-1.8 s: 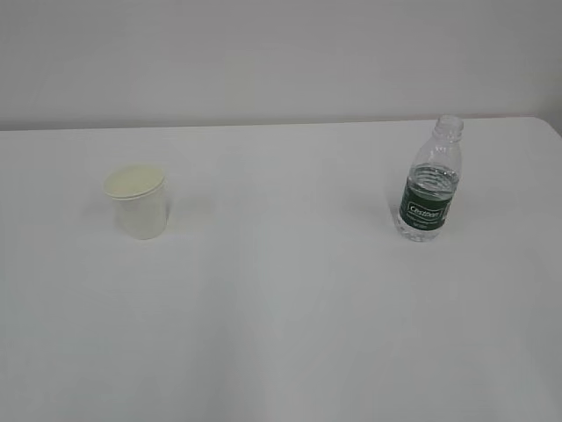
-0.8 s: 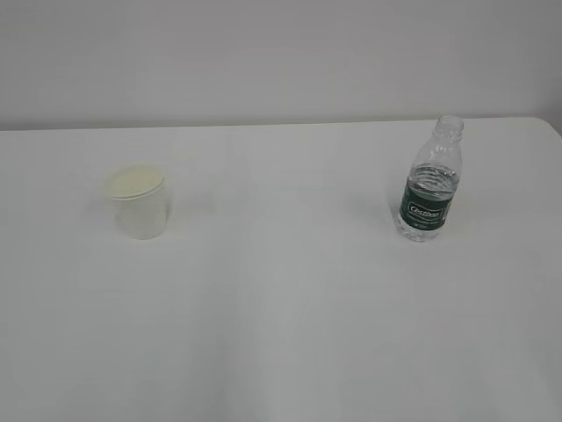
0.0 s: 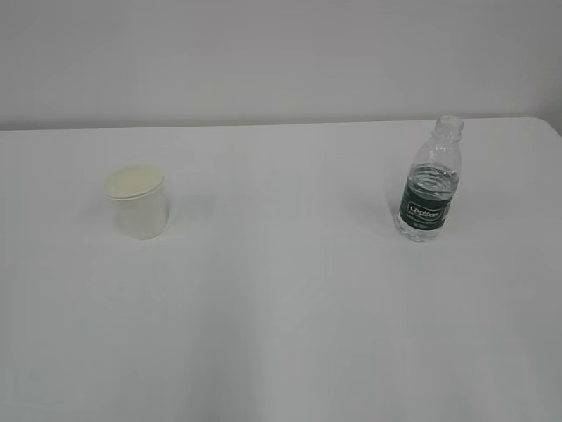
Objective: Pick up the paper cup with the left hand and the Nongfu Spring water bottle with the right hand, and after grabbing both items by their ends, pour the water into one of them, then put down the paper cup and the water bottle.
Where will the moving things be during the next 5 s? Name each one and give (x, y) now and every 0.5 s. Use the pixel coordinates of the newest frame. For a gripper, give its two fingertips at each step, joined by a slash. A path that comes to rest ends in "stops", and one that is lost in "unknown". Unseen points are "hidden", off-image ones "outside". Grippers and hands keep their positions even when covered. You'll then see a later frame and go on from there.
robot's left gripper: outside outside outside outside outside outside outside/(19, 121) outside/(40, 160) (36, 233)/(74, 236) (43, 239)/(79, 243) (43, 237)/(80, 241)
robot's right gripper: outside outside outside outside outside (560, 119)/outside (525, 130)/outside (486, 140)/(531, 132) (455, 202)/(494, 197) (456, 236)/(499, 230) (432, 226)/(481, 220)

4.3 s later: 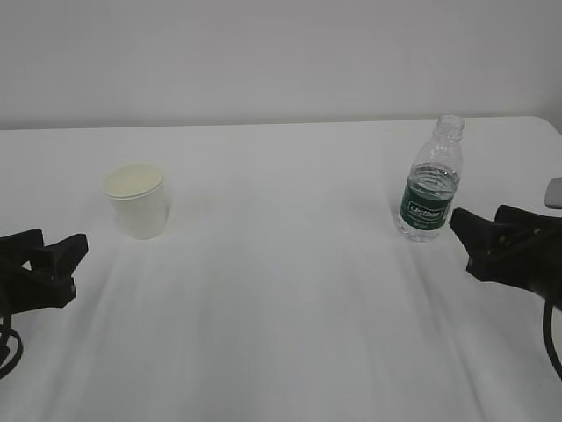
clear water bottle with green label: (431, 183) (431, 183) (431, 183) (431, 183) (431, 183) (431, 183) (433, 181) (434, 180) (437, 177) (447, 171) (462, 175)
robot's left gripper: (41, 239)/(77, 242) (43, 239)/(79, 243) (42, 237)/(81, 240) (42, 239)/(81, 242) (52, 263)/(89, 267) (53, 267)/(91, 271) (55, 267)/(92, 271) (55, 267)/(93, 271) (56, 267)/(93, 271) (56, 267)/(93, 271) (62, 268)/(97, 273)
robot's right gripper: (457, 220)/(496, 216) (445, 230)/(495, 224) (419, 226)/(465, 219) (412, 209)/(457, 202) (404, 201)/(447, 194) (403, 200)/(444, 194) (407, 199)/(439, 195) (410, 199)/(435, 195) (412, 195)/(437, 190) (421, 186)/(447, 180) (437, 184)/(465, 177)

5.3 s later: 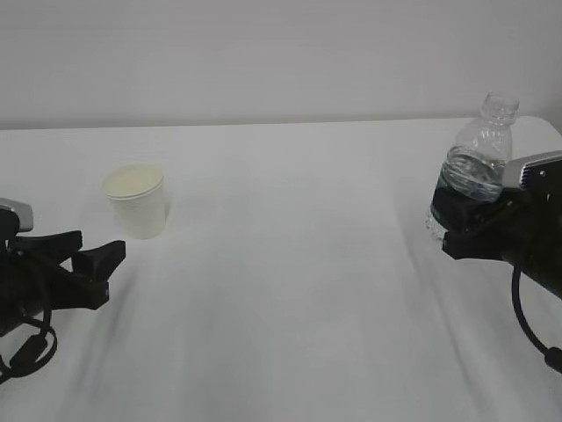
white paper cup: (138, 201) (138, 201) (138, 201) (142, 199) (144, 197) (146, 197) (147, 196) (148, 195) (147, 178) (161, 160) (206, 188)
robot's left gripper: (80, 241)/(115, 248) (82, 229)/(132, 238) (101, 235)/(148, 242) (114, 222)/(159, 229) (120, 212)/(164, 218) (127, 200)/(170, 206) (132, 199)/(173, 204) (136, 201)/(170, 205) (138, 192)/(168, 196) (152, 162)/(182, 169) (206, 190)/(227, 206)

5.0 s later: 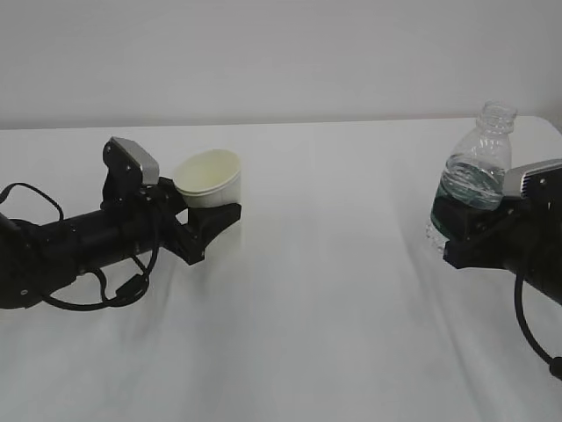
white paper cup: (210, 190) (229, 220) (278, 227) (299, 240) (320, 251) (331, 248) (357, 250) (379, 266) (382, 268) (380, 264) (380, 263)
clear water bottle with green label: (471, 185) (470, 185) (465, 186) (479, 179) (488, 174) (494, 171) (493, 180) (498, 184) (501, 188) (500, 191) (498, 194)
robot's left gripper: (208, 192)/(229, 208) (231, 220)/(246, 240) (278, 224)/(292, 248) (300, 235)/(313, 261) (322, 248)/(335, 276) (330, 240)/(344, 266) (346, 237)/(357, 267) (380, 262)/(392, 296) (376, 262)/(388, 293) (370, 258)/(384, 287) (370, 256)/(384, 285)
robot's right gripper: (440, 206)/(468, 199) (440, 206)/(468, 199) (437, 208)/(464, 199) (449, 202)/(478, 192) (458, 202)/(488, 191) (462, 200)/(493, 188) (464, 212)/(494, 198) (469, 216)/(498, 196) (481, 214)/(509, 190) (483, 215)/(508, 188) (480, 215)/(503, 186)

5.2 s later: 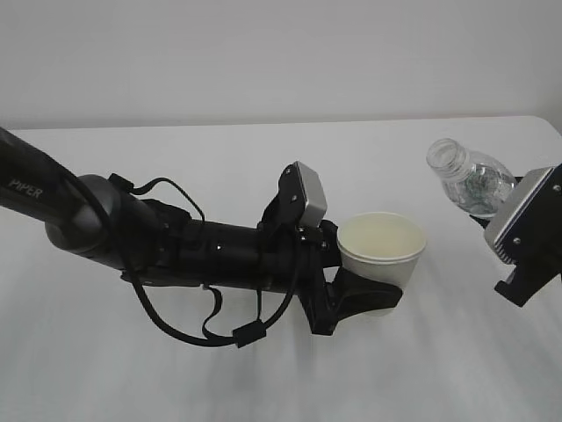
white paper cup: (380, 262) (387, 270) (392, 277) stops
clear water bottle with green label: (498, 194) (494, 197) (490, 199) (488, 203) (488, 200) (491, 194) stops
robot's left gripper: (371, 255)/(385, 284) (372, 259)/(387, 288) (382, 269)/(395, 301) stops
robot's right gripper: (480, 215)/(502, 186) (478, 212)/(497, 180) (477, 212)/(494, 179) (479, 214)/(491, 180) (483, 213)/(493, 179) (493, 198)/(504, 163) stops

